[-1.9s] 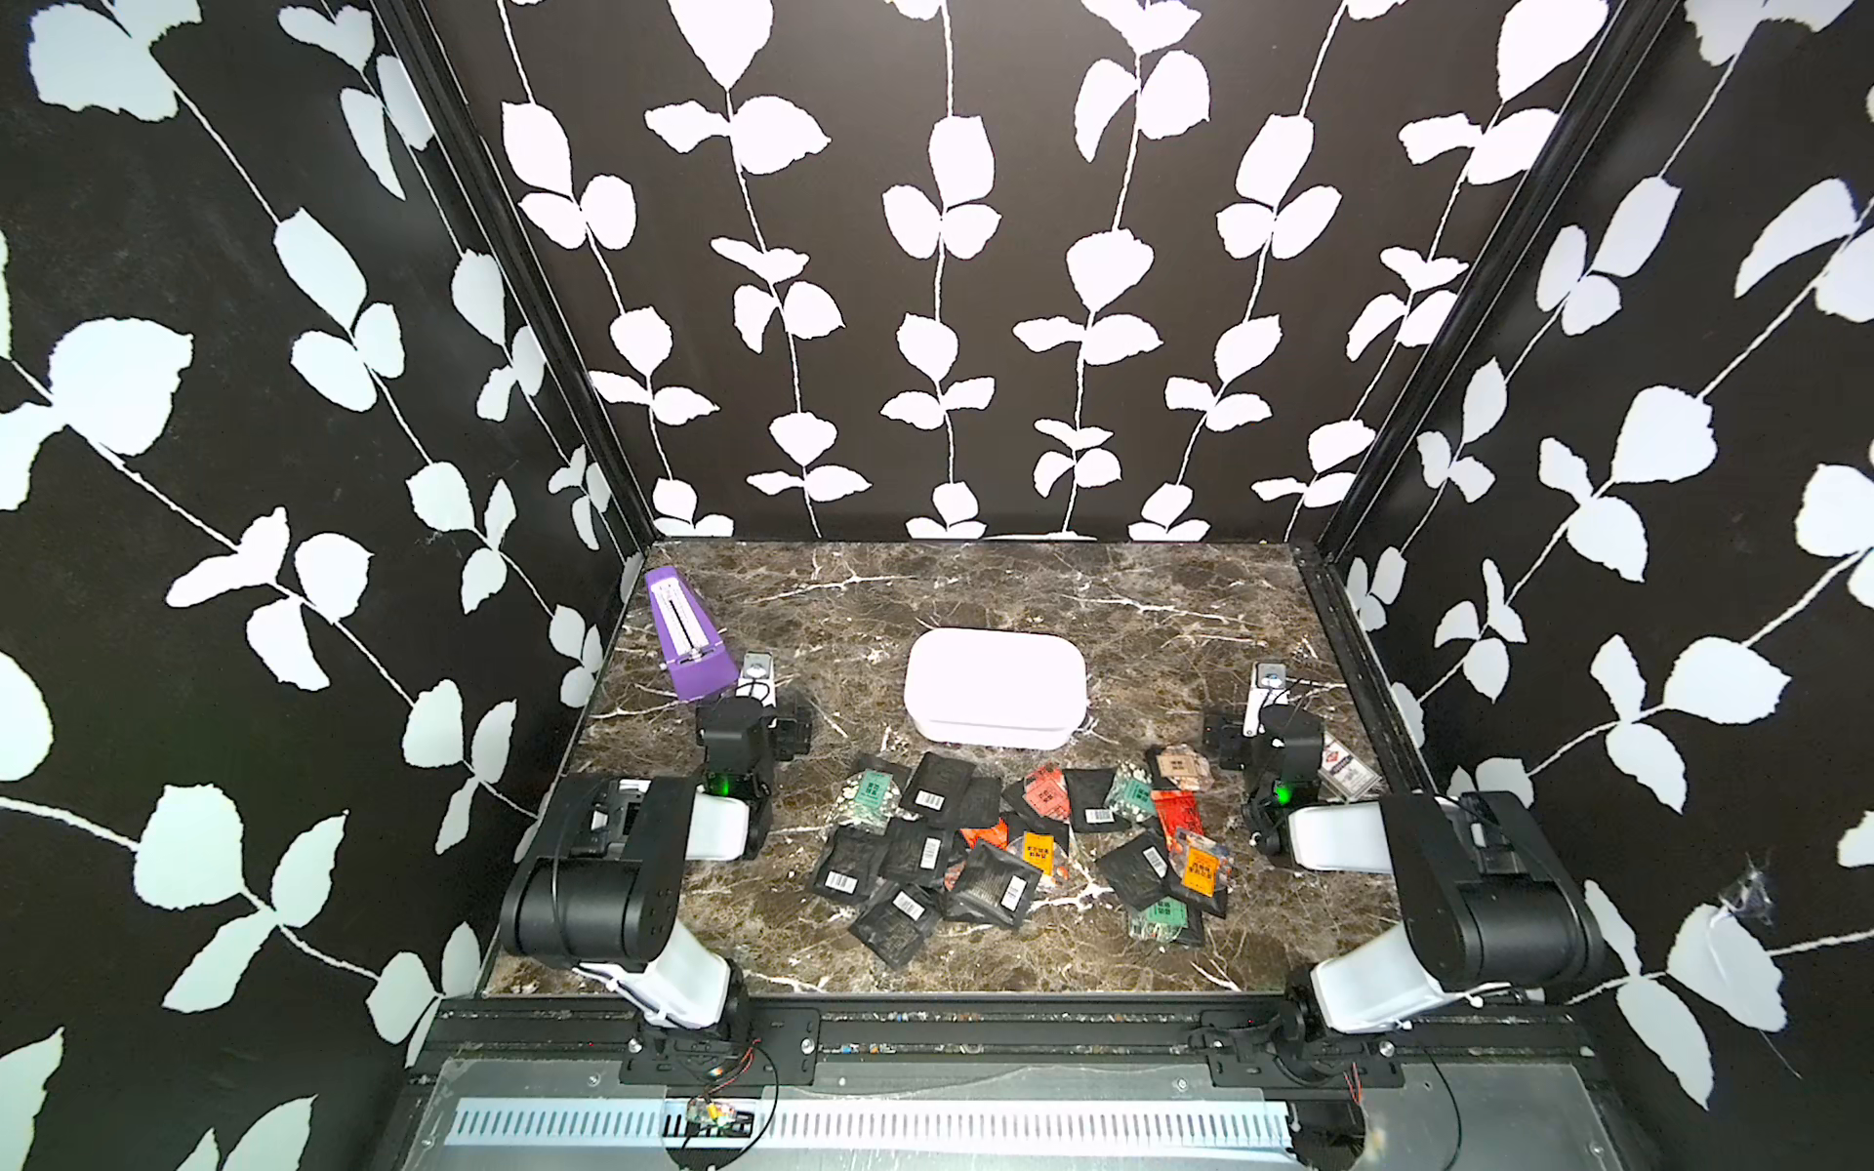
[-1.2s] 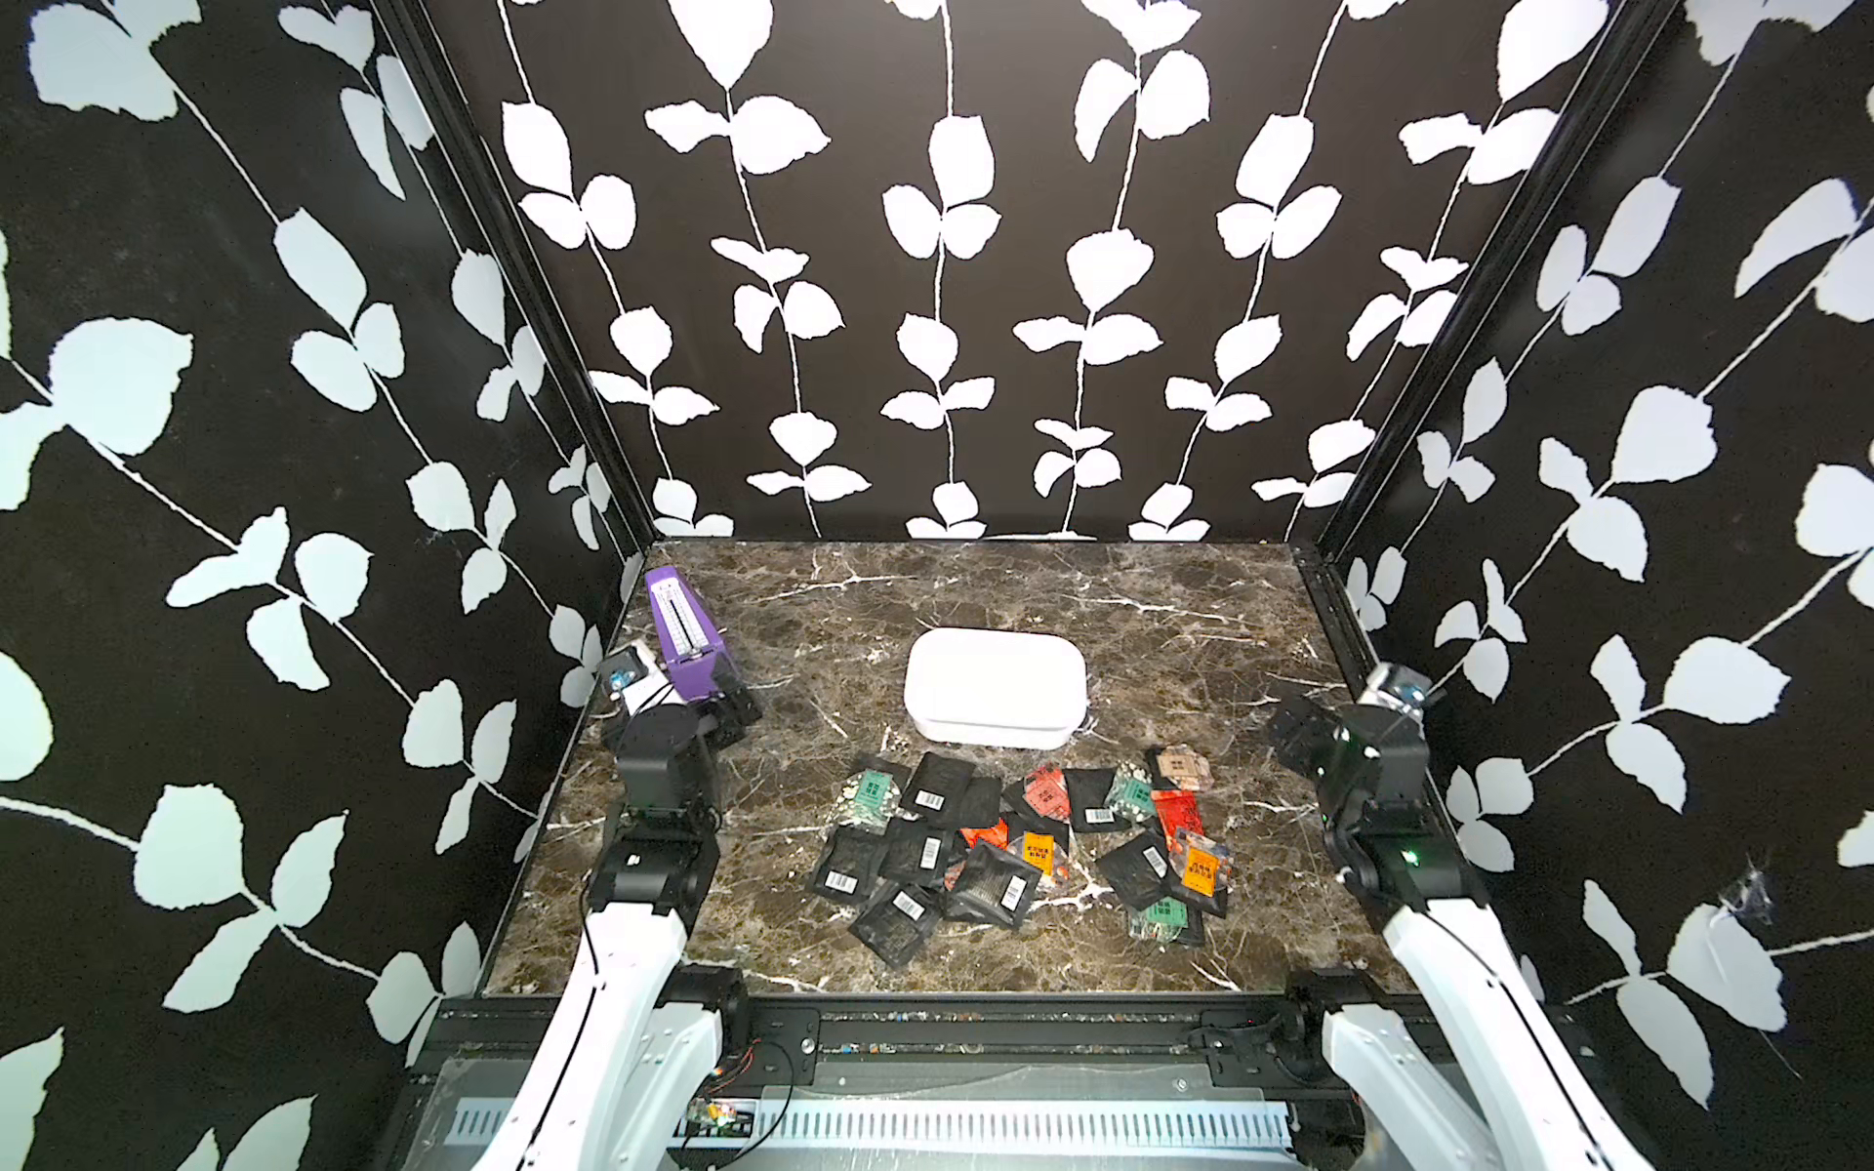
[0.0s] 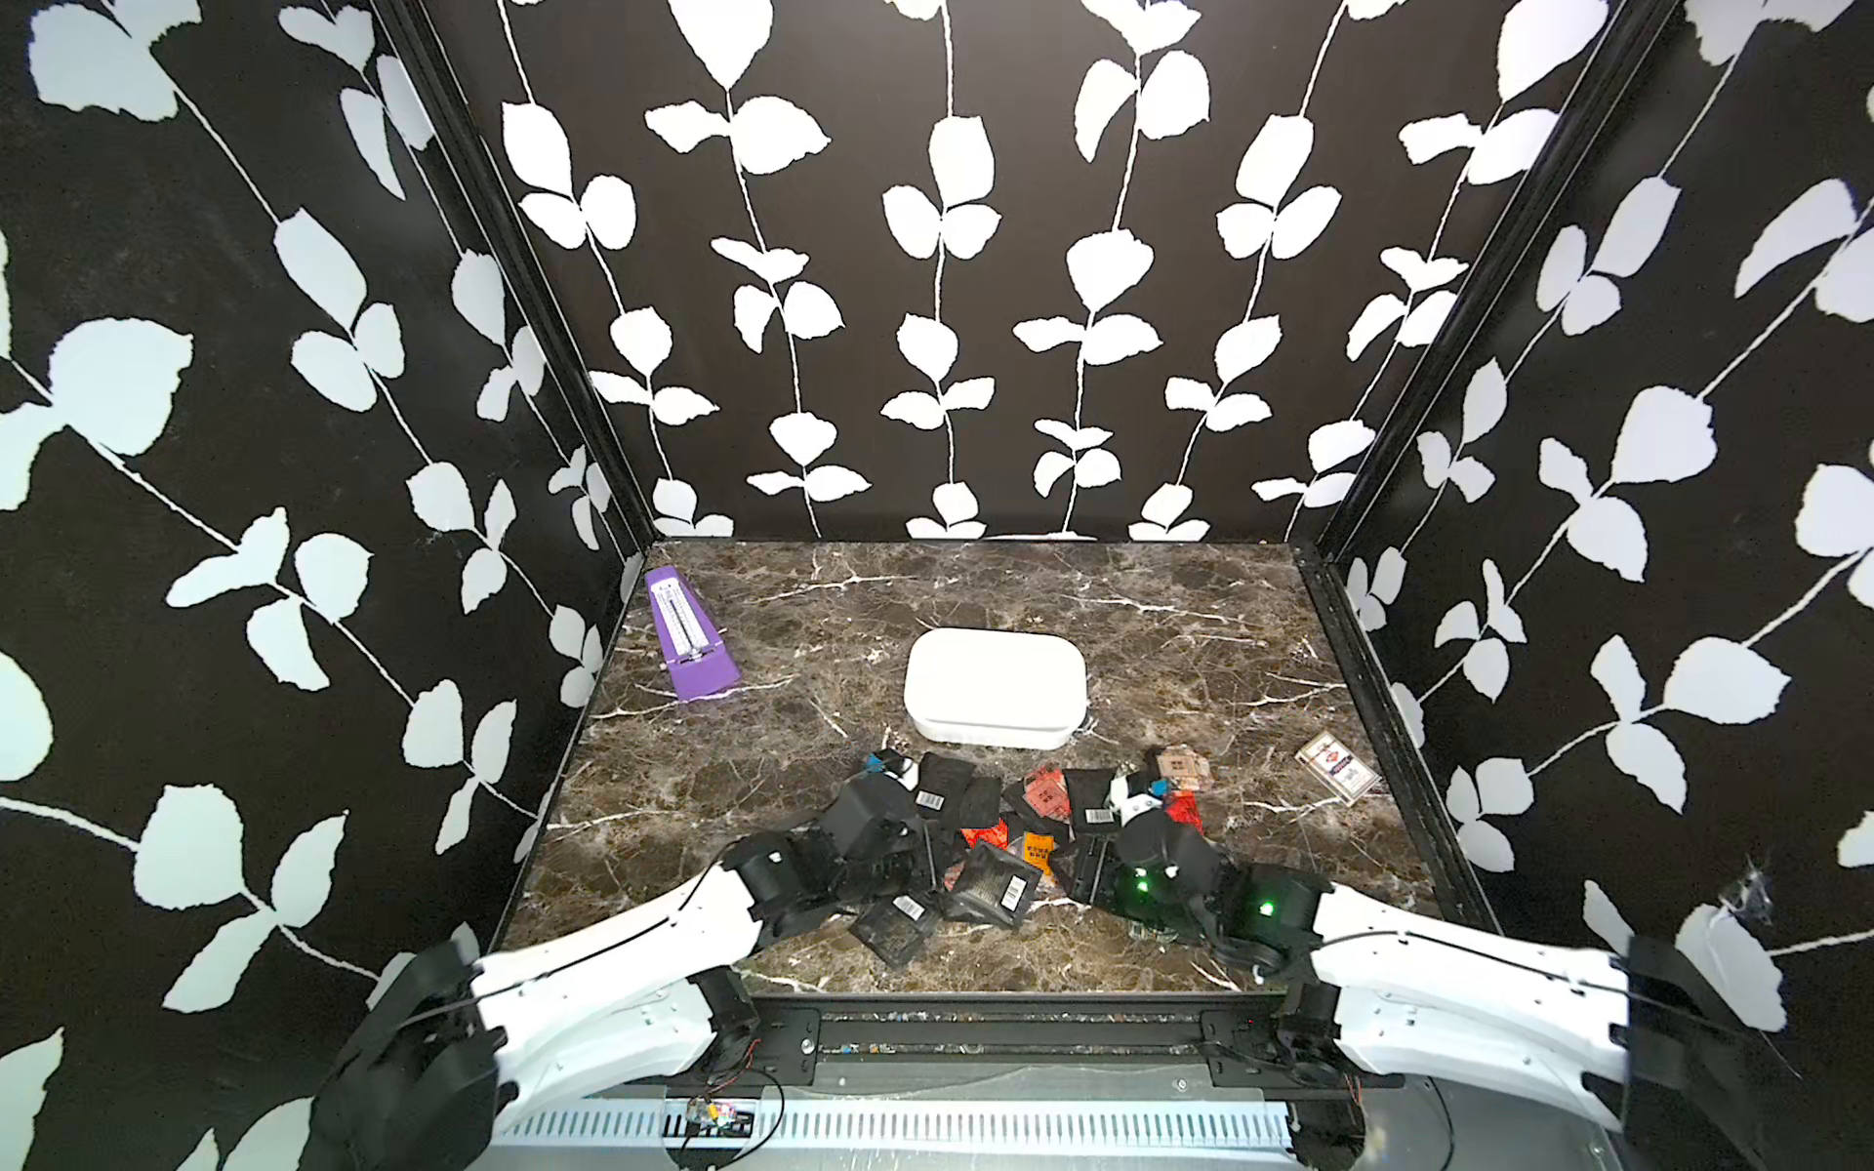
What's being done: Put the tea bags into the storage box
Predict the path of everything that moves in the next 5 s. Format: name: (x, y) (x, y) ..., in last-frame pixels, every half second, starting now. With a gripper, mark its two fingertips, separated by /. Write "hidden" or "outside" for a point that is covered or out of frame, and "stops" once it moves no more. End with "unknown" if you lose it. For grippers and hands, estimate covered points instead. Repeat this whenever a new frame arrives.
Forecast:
black tea bag with white label: (995, 887) (995, 887) (995, 887) (995, 887) (996, 888) (999, 890) (1027, 856) (1051, 758) (1019, 670) (1004, 696) (1001, 700)
robot's left gripper: (950, 851)/(951, 851) (973, 873)/(975, 872) (975, 877)/(975, 877) (974, 881)/(974, 881) (974, 882)/(974, 882) (974, 883)/(975, 883) (961, 842)/(987, 837) (889, 831)/(924, 821) (894, 852)/(926, 842) (895, 855)/(924, 846) (954, 825)/(968, 822)
robot's right gripper: (1049, 859)/(1078, 872) (1033, 878)/(1056, 891) (1025, 881)/(1048, 895) (1017, 889)/(1038, 902) (1018, 895)/(1029, 901) (1020, 900)/(1020, 900) (1028, 874)/(1028, 874) (1076, 729)/(1076, 729) (1012, 662)/(1012, 662) (1012, 655)/(1037, 664) (1097, 694)/(1130, 705)

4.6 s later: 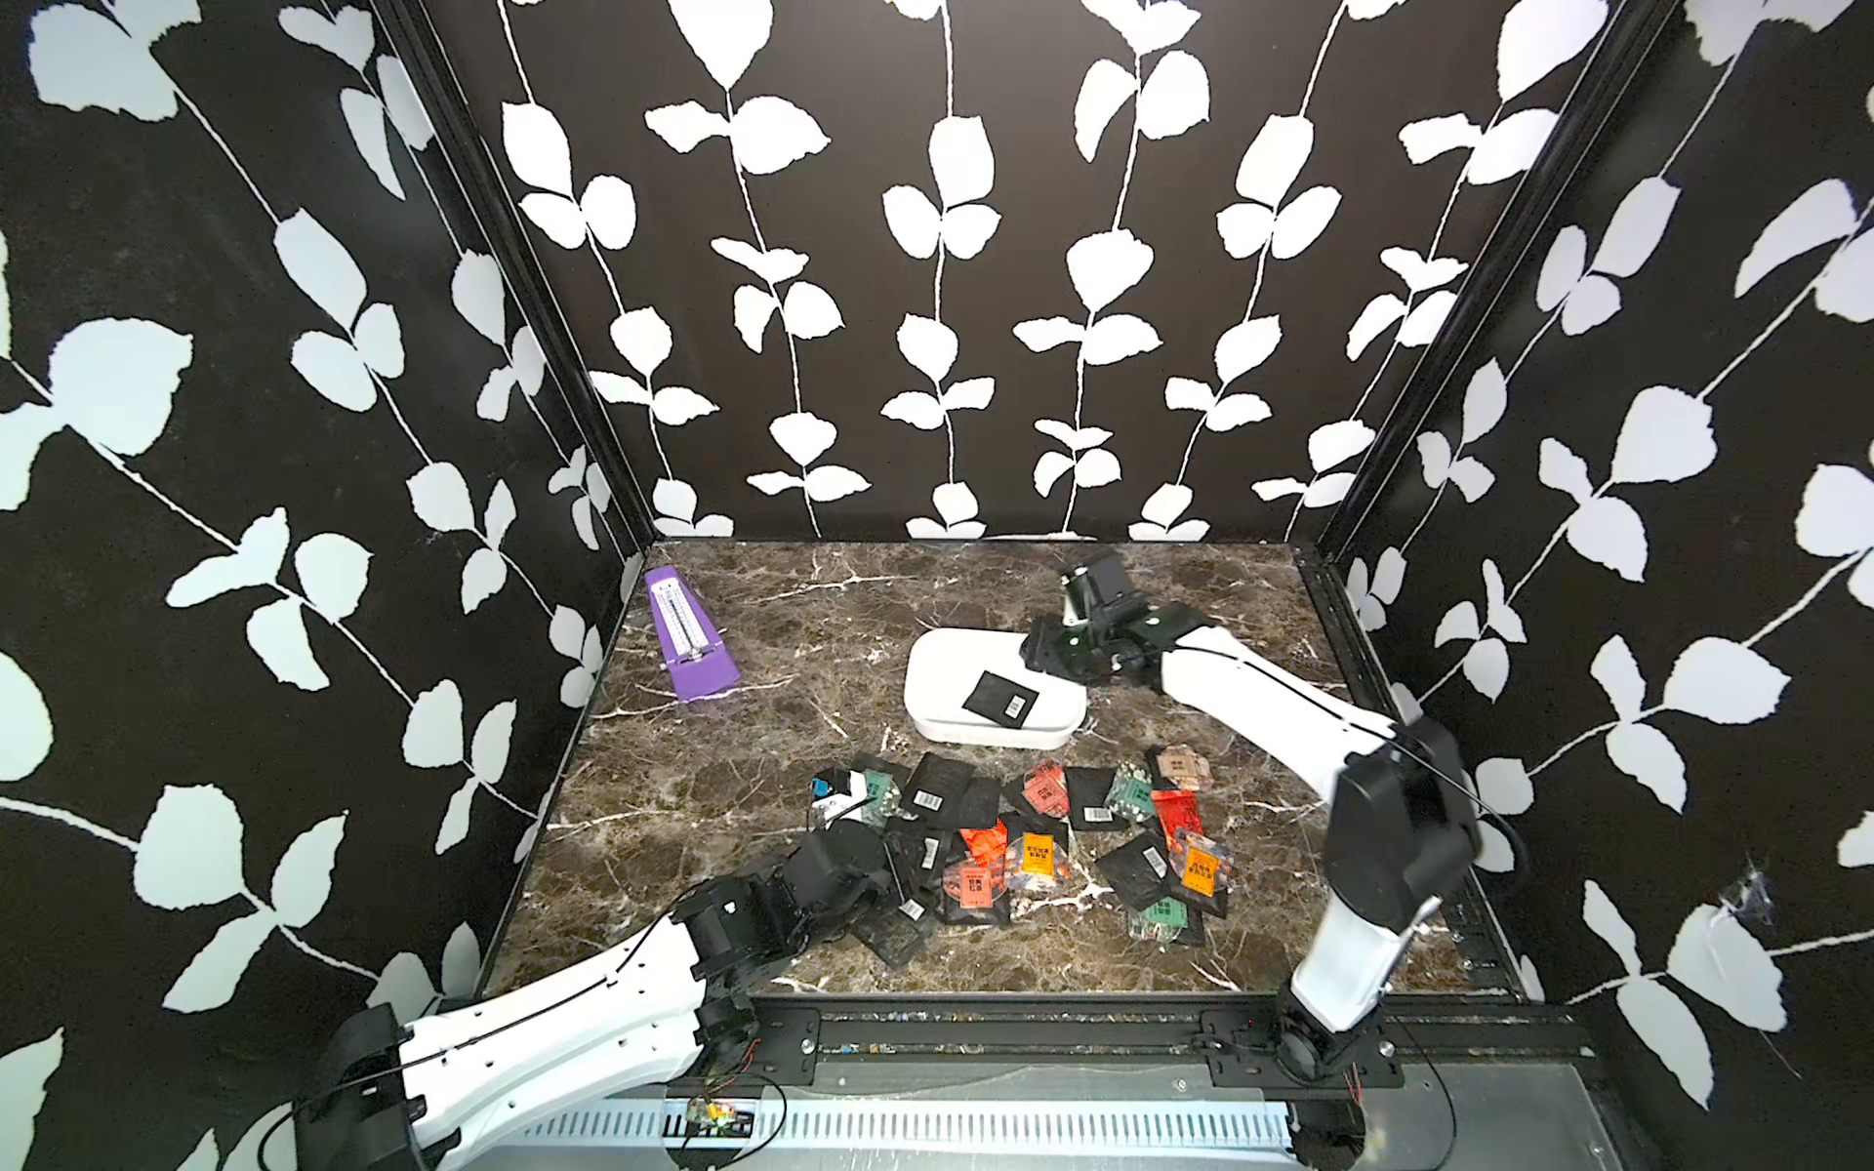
tea bag with orange label: (1037, 858) (1037, 858) (1038, 858) (1040, 860) (1040, 864) (1041, 864) (1045, 868) (1059, 804) (1031, 710) (1015, 690) (1020, 708)
robot's left gripper: (896, 854)/(924, 846) (971, 819)/(981, 817) (1023, 835)/(1023, 835) (1022, 849)/(1022, 849) (1021, 862)/(1021, 862) (1022, 863)/(1022, 863) (1022, 864)/(1022, 864) (987, 810)/(1000, 809) (898, 833)/(930, 827) (895, 841)/(928, 835) (918, 849)/(935, 846)
robot's right gripper: (1019, 648)/(1050, 659) (1102, 725)/(1134, 737) (1076, 847)/(1101, 857) (1056, 856)/(1079, 868) (1052, 869)/(1076, 881) (1051, 871)/(1071, 881) (1061, 879)/(1062, 880) (1073, 827)/(1073, 827) (1025, 689)/(1025, 689) (1000, 672)/(1008, 674) (1066, 682)/(1092, 690)

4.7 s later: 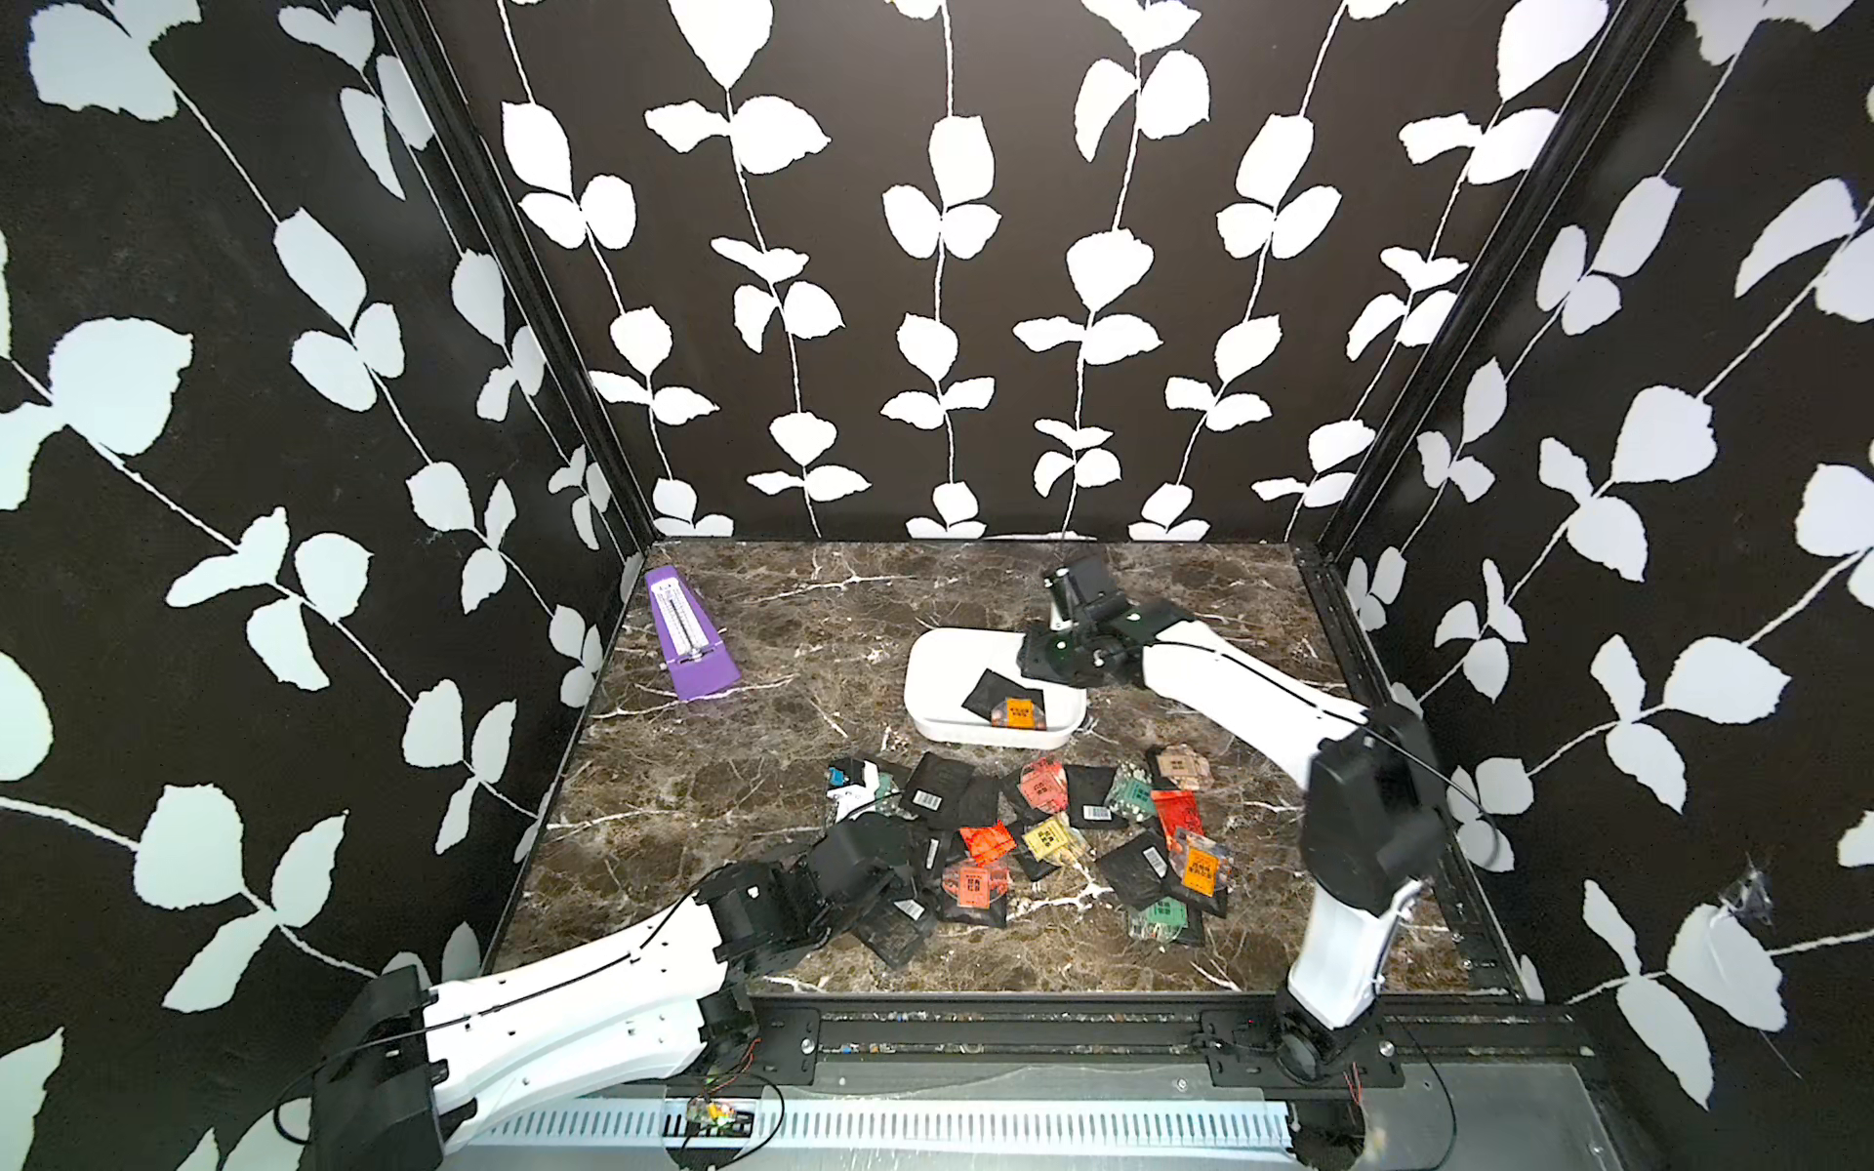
tea bag with coral red label: (975, 893) (975, 893) (975, 893) (975, 893) (975, 893) (976, 892) (981, 892) (997, 874) (1015, 778) (999, 681) (971, 677)
robot's left gripper: (897, 844)/(928, 837) (938, 856)/(945, 854) (955, 866)/(957, 866) (957, 877)/(958, 877) (957, 879)/(958, 879) (962, 881)/(962, 881) (964, 883)/(964, 883) (951, 856)/(978, 848) (910, 836)/(942, 827) stops
robot's right gripper: (1016, 658)/(1041, 664) (1060, 784)/(1086, 791) (1017, 870)/(1041, 879) (1001, 877)/(1024, 887) (995, 889)/(1017, 898) (985, 886)/(1003, 894) (990, 888)/(995, 891) (1016, 885)/(1017, 886) (1048, 761)/(1048, 761) (1011, 669)/(1011, 669) (1017, 642)/(1048, 655)

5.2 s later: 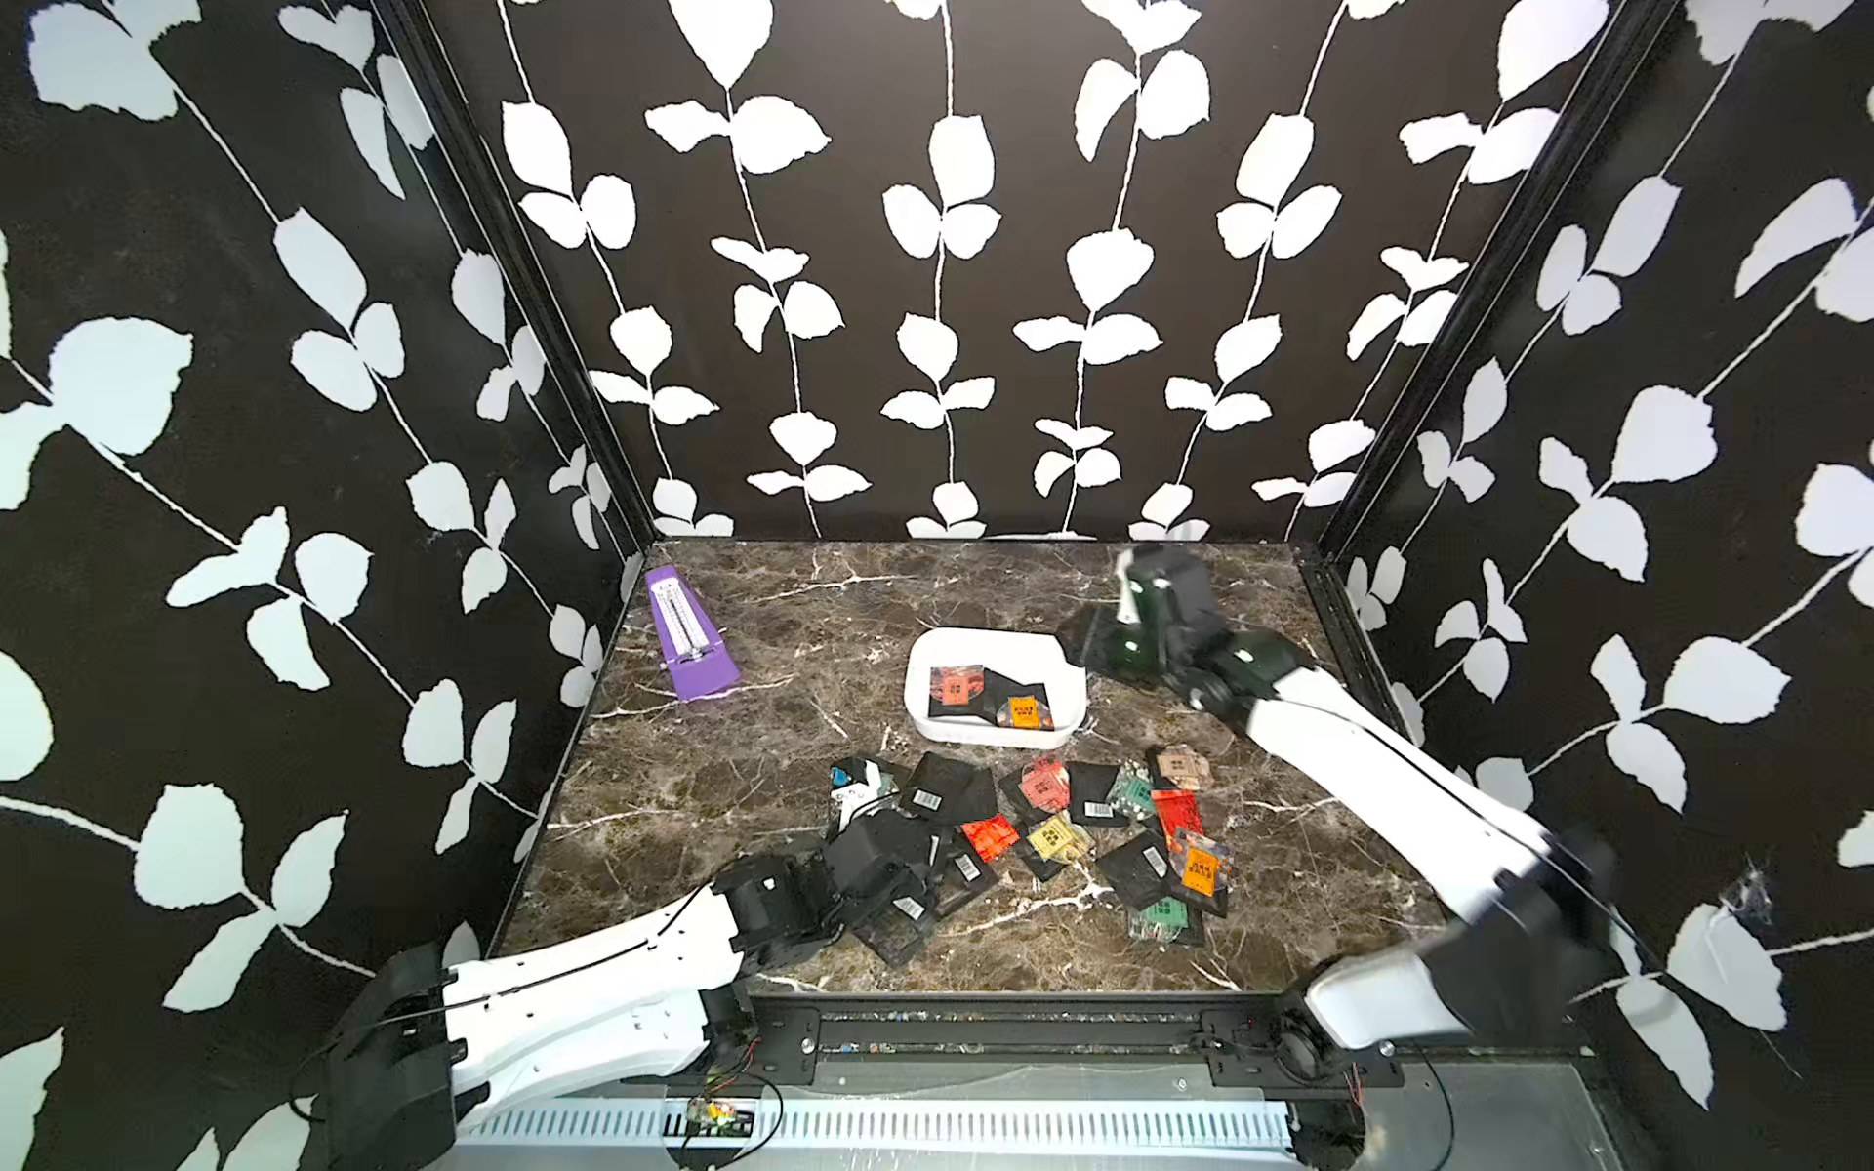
black tea bag with white label: (957, 875) (957, 875) (957, 875) (957, 875) (959, 875) (965, 871) (989, 867) (1021, 862) (1052, 748) (1004, 669) (990, 697)
robot's left gripper: (904, 844)/(929, 836) (932, 861)/(948, 856) (947, 882)/(958, 878) (944, 887)/(954, 884) (944, 889)/(953, 886) (941, 893)/(950, 890) (941, 895)/(950, 891) (922, 868)/(947, 859) (900, 864)/(933, 854) stops
robot's right gripper: (1055, 634)/(1085, 648) (1045, 797)/(1074, 807) (994, 871)/(1017, 880) (983, 873)/(1006, 882) (984, 876)/(1008, 886) (969, 868)/(991, 878) (980, 876)/(984, 878) (1005, 865)/(1005, 866) (1061, 725)/(1062, 725) (984, 656)/(984, 656) (1019, 648)/(1045, 655)

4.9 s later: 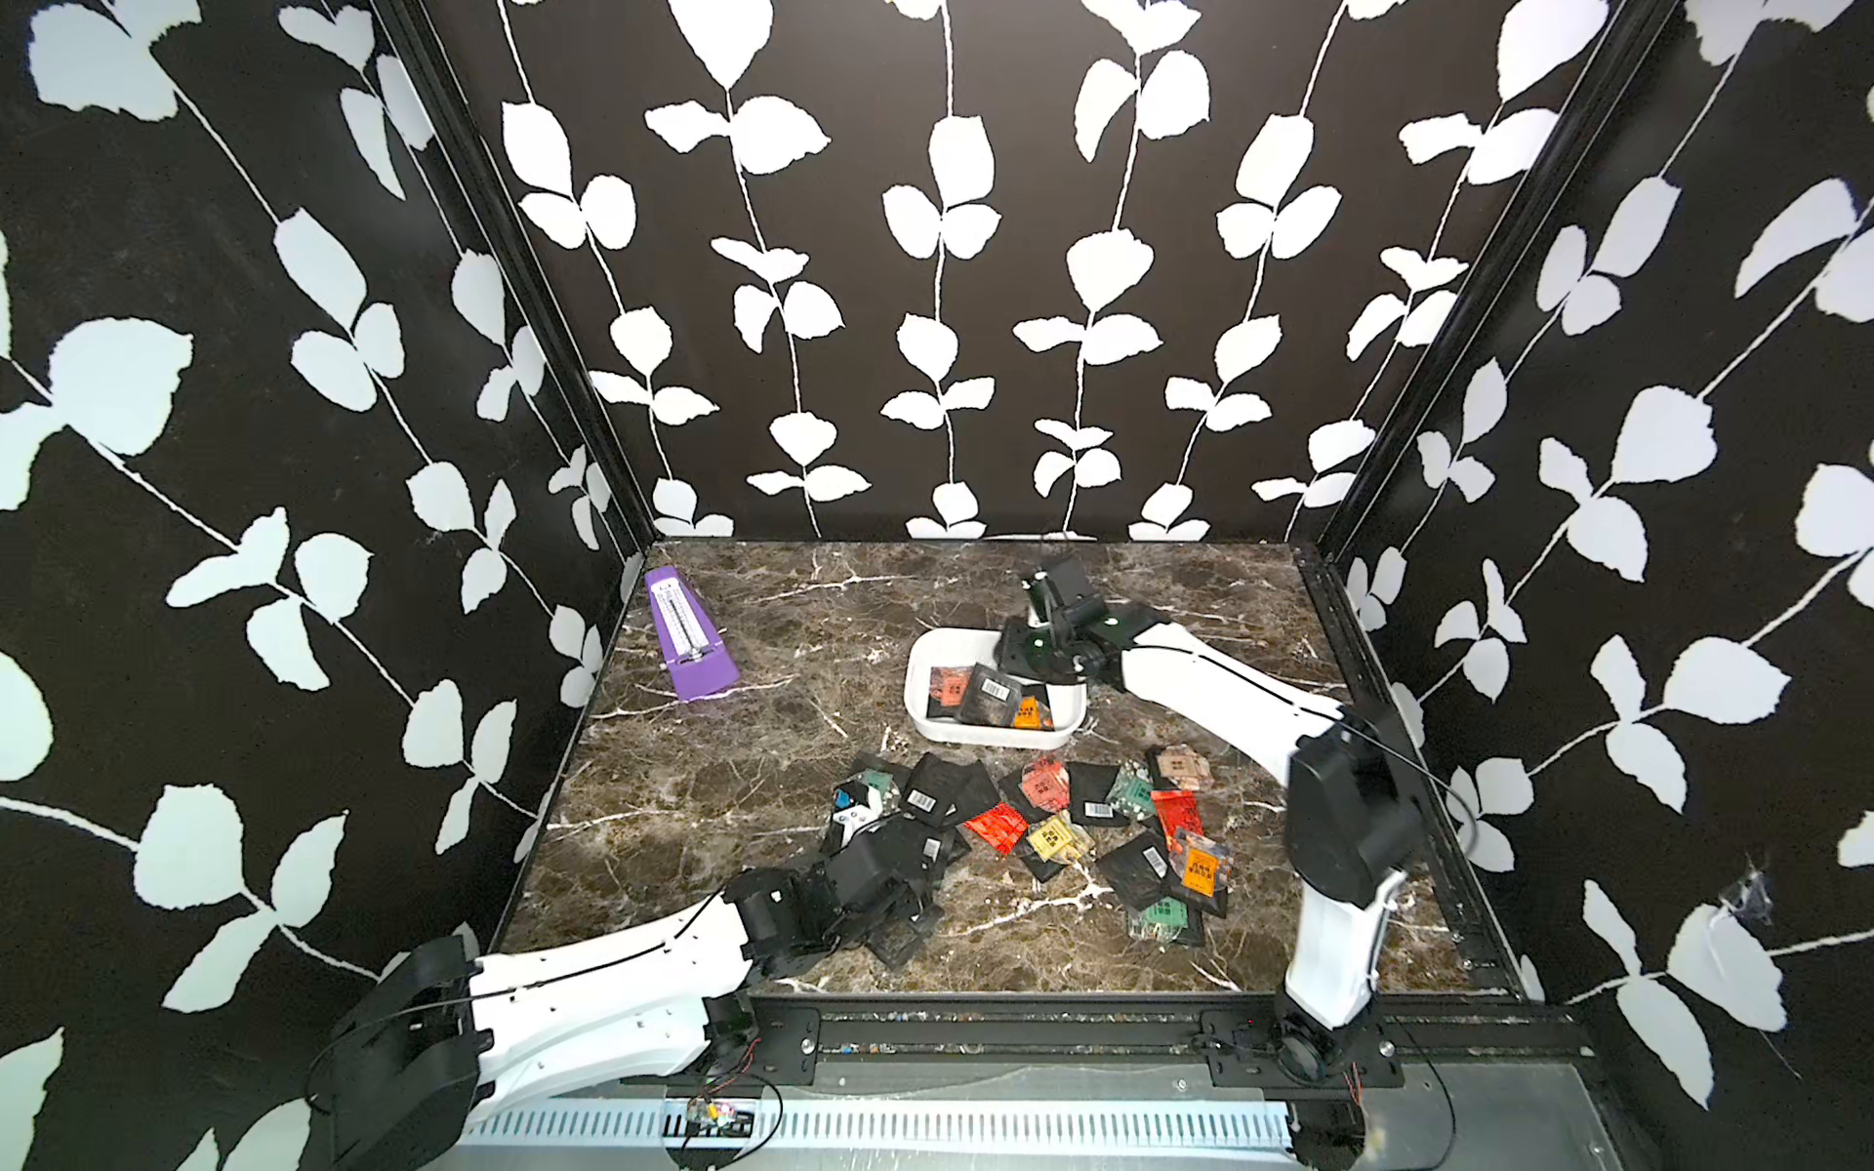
black tea bag with white label: (896, 922) (896, 922) (896, 922) (896, 922) (899, 922) (902, 919) (905, 913) (911, 908) (917, 905) (959, 891) (1015, 785)
robot's left gripper: (901, 874)/(932, 864) (877, 875)/(901, 867) (877, 897)/(878, 897) (872, 911)/(873, 911) (876, 913)/(876, 913) (880, 912)/(880, 912) (885, 911)/(885, 911) (889, 911)/(889, 911) (893, 910)/(894, 910) (889, 898)/(890, 897) (906, 873)/(916, 868)
robot's right gripper: (994, 651)/(1019, 658) (1069, 730)/(1096, 737) (967, 900)/(991, 904) (923, 909)/(942, 914) (923, 913)/(943, 918) (934, 909)/(956, 916) (927, 908)/(947, 915) (922, 905)/(937, 911) (931, 906)/(931, 906) (977, 896)/(977, 896) (1066, 738)/(1066, 738)

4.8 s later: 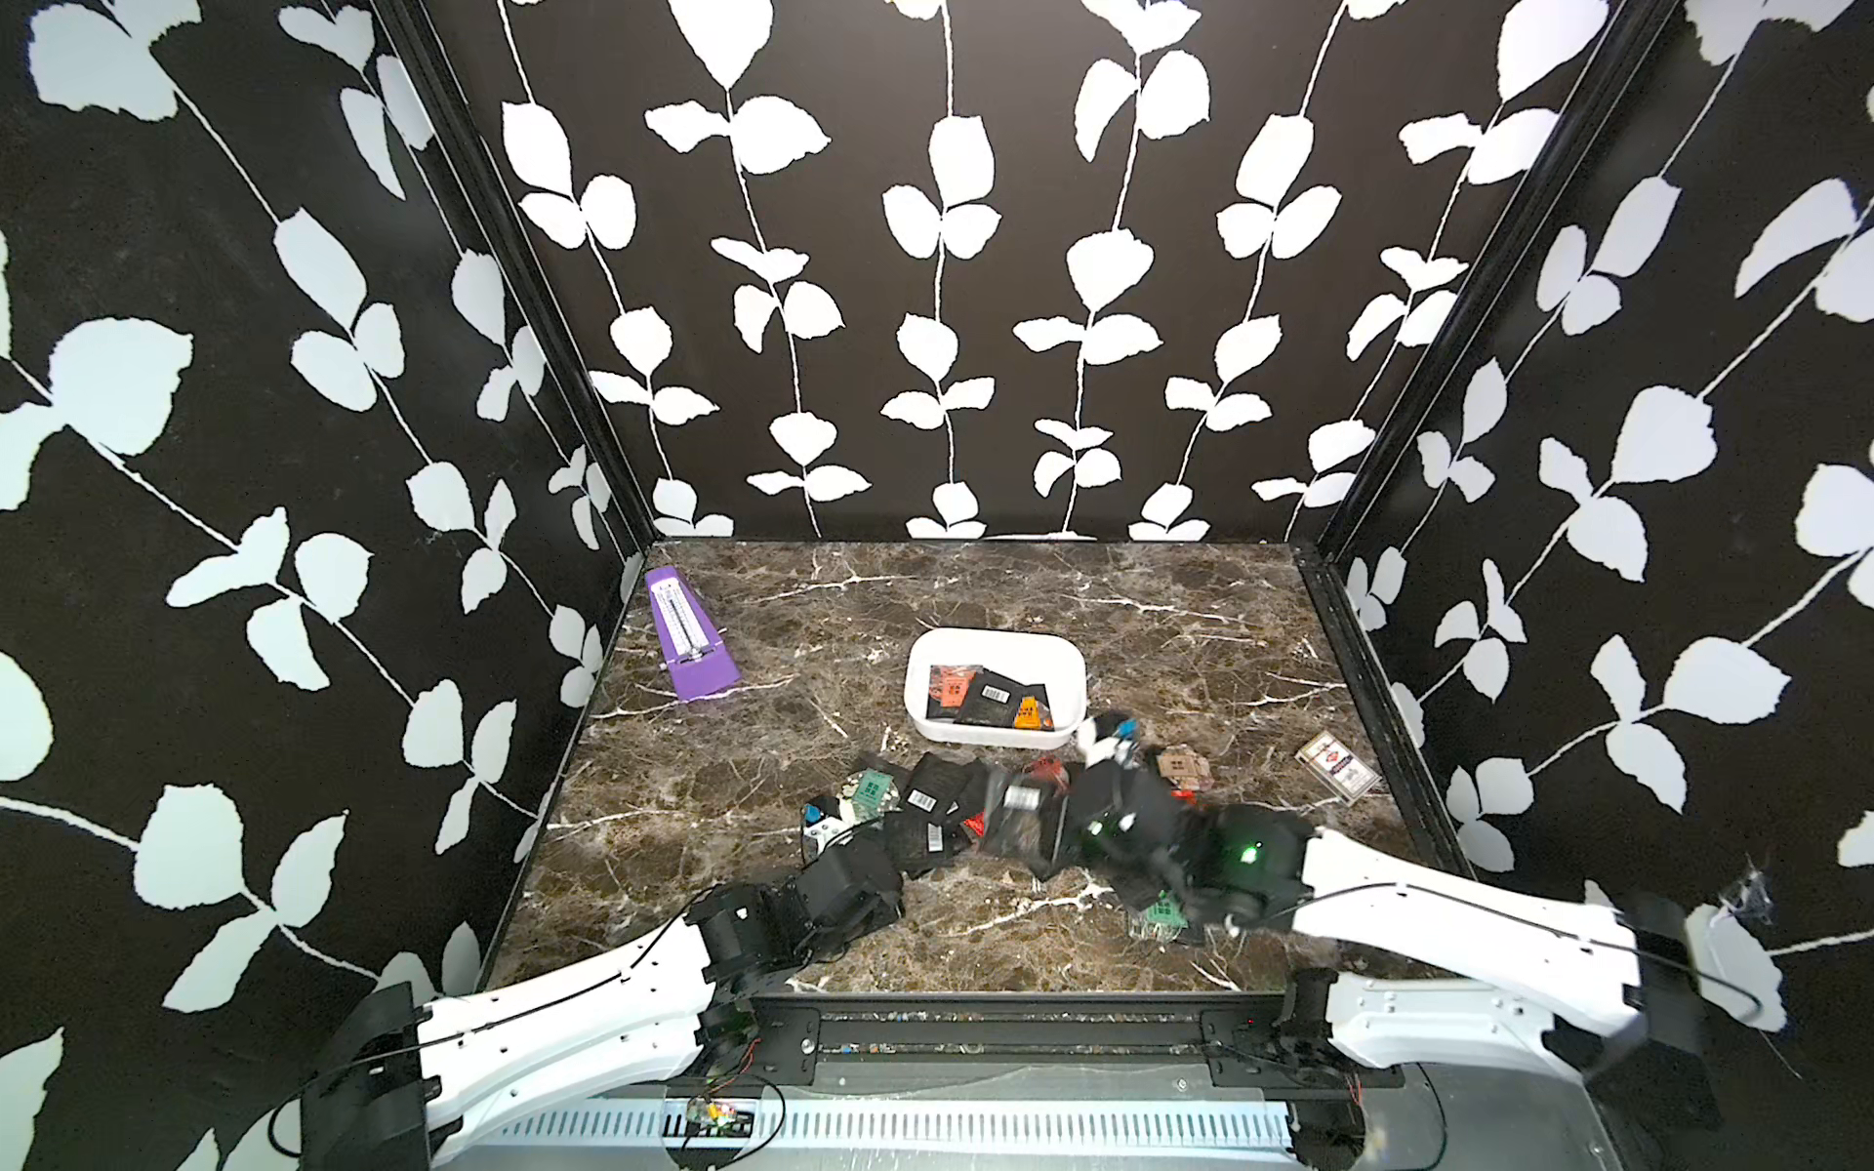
black tea bag with white label: (1022, 817) (1004, 738) (983, 693) stops
tea bag with yellow patterned label: hidden hidden (1054, 843) (1054, 843) (1054, 843) (1054, 843) (1054, 843) (1055, 843) (1057, 843) (1078, 806) (1042, 727)
robot's left gripper: (896, 881)/(902, 879) (913, 868)/(926, 862) (911, 869)/(930, 860) (937, 861)/(949, 856) (1009, 837)/(1009, 837) (1042, 850)/(1043, 850) (1042, 857)/(1042, 857) (1038, 862)/(1038, 862) (1037, 862)/(1037, 862) (1019, 830)/(1019, 830) (940, 834)/(944, 834)
robot's right gripper: (1040, 812)/(1040, 812) (1021, 682)/(1021, 682) (1005, 671)/(1035, 681) (1090, 716)/(1124, 725) (1097, 823)/(1124, 834) (1089, 815)/(1113, 825) (1079, 821)/(1101, 832) (1076, 826)/(1090, 834) (1082, 837)/(1082, 837) (1105, 830)/(1105, 830) (1061, 692)/(1061, 692)

